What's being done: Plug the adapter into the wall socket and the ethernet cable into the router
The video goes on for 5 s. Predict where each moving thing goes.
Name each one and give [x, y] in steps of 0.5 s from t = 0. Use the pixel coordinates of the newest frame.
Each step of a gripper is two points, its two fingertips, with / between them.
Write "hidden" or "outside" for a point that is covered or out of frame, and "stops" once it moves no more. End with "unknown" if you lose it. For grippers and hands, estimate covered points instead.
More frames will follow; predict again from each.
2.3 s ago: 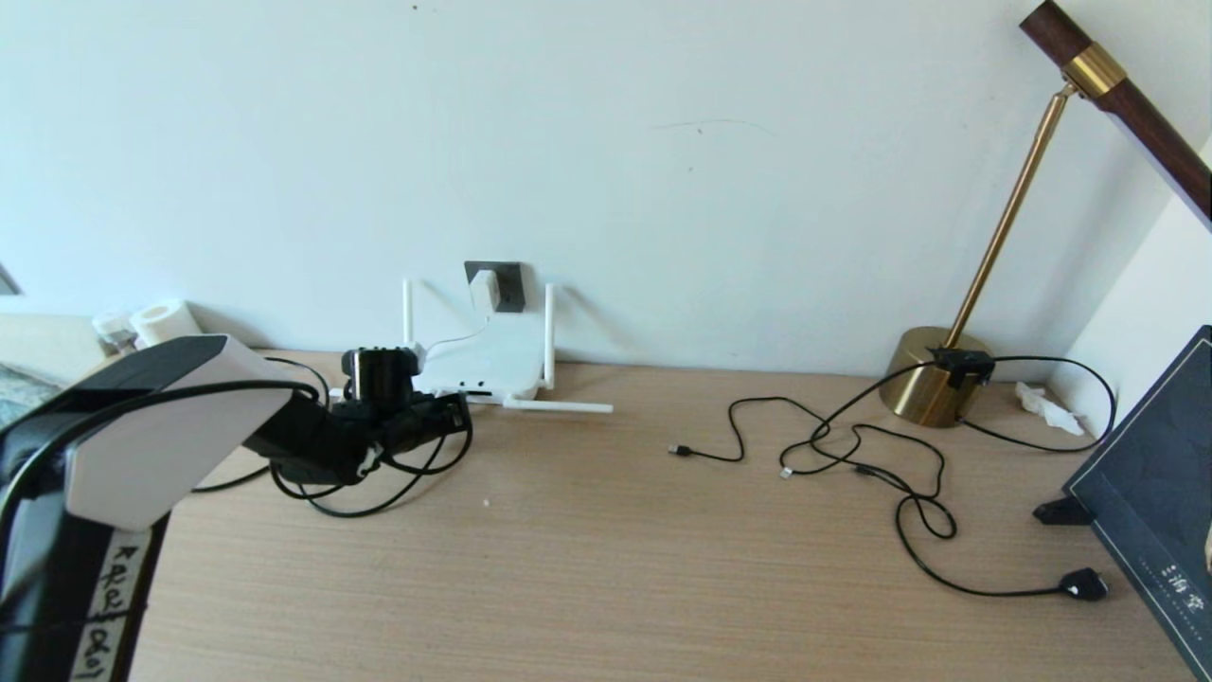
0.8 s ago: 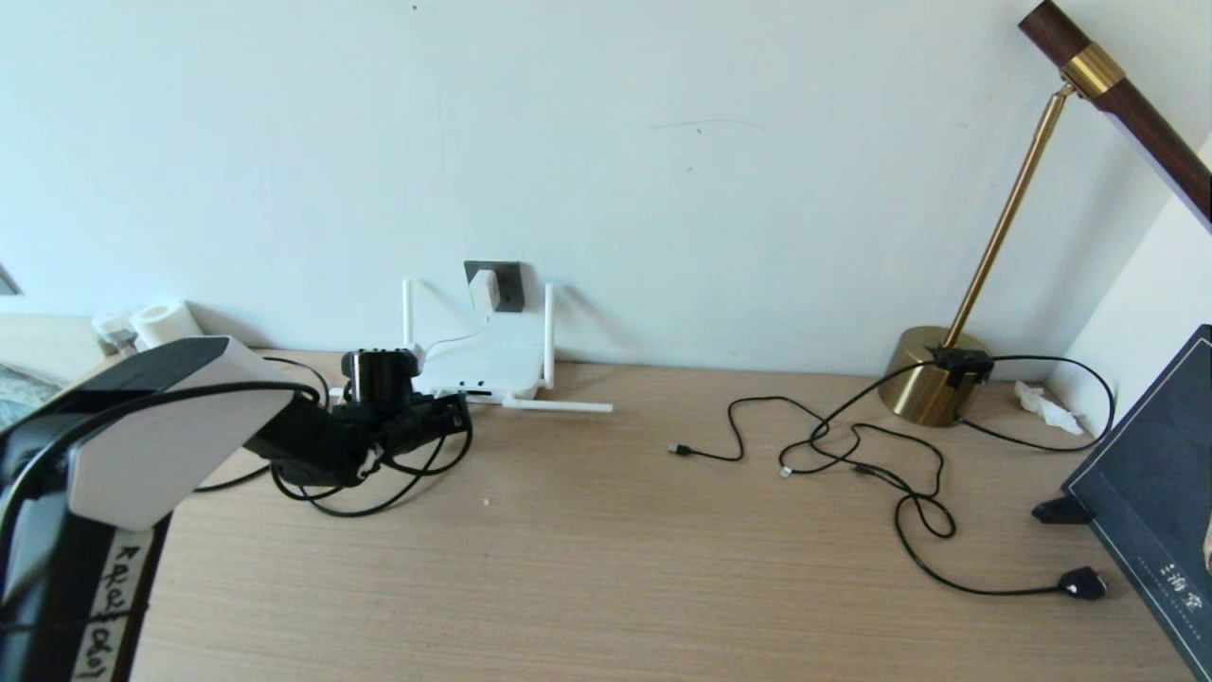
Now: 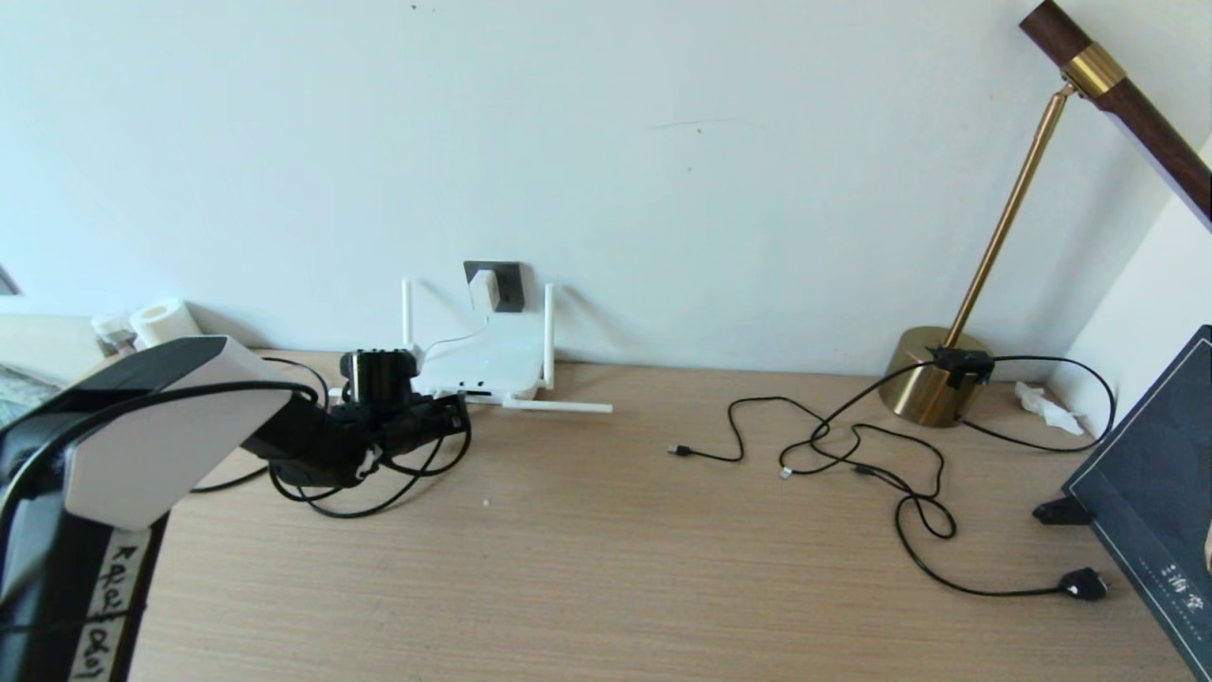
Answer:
robot's left gripper: [464, 398]/[468, 397] [464, 397]/[468, 396] [464, 396]/[468, 395] [464, 394]/[468, 393] [464, 393]/[469, 392] [463, 391]/[468, 391] [464, 390]/[468, 389] [465, 388]/[470, 387] [464, 387]/[469, 386] [457, 389]/[479, 385] [451, 402]/[498, 393]

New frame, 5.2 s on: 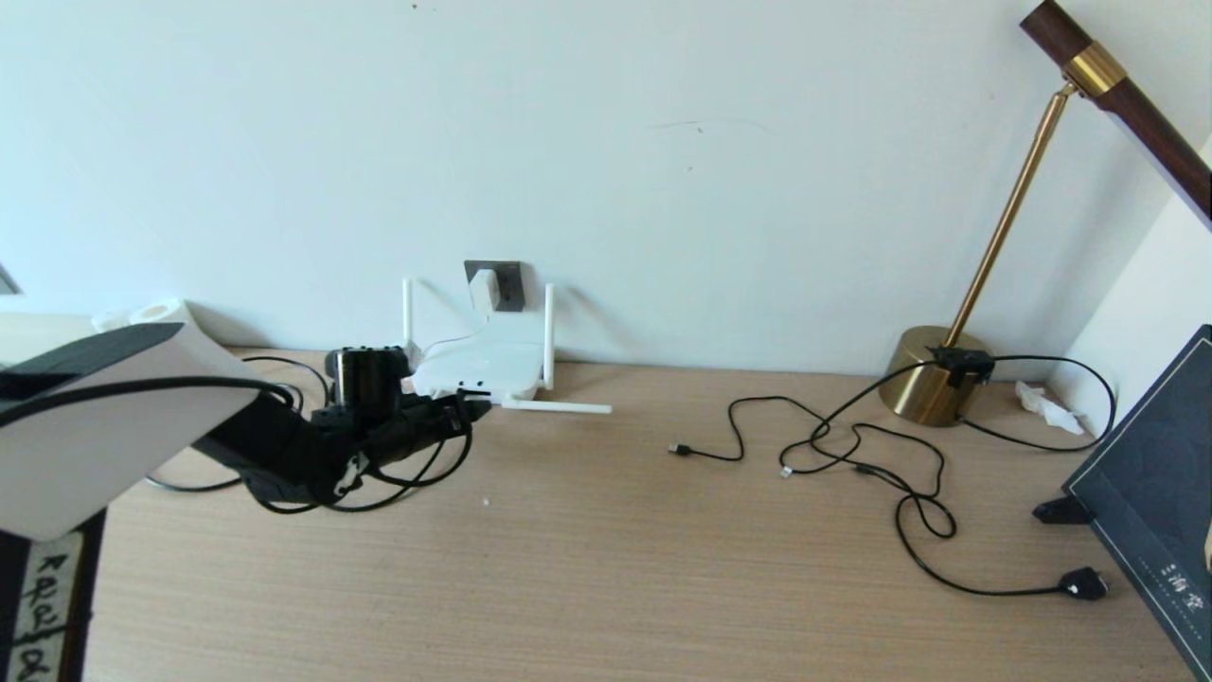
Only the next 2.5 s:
robot's left gripper: [445, 404]/[499, 394] [445, 404]/[507, 396] [453, 319]/[464, 319] [88, 504]/[92, 505] outside outside

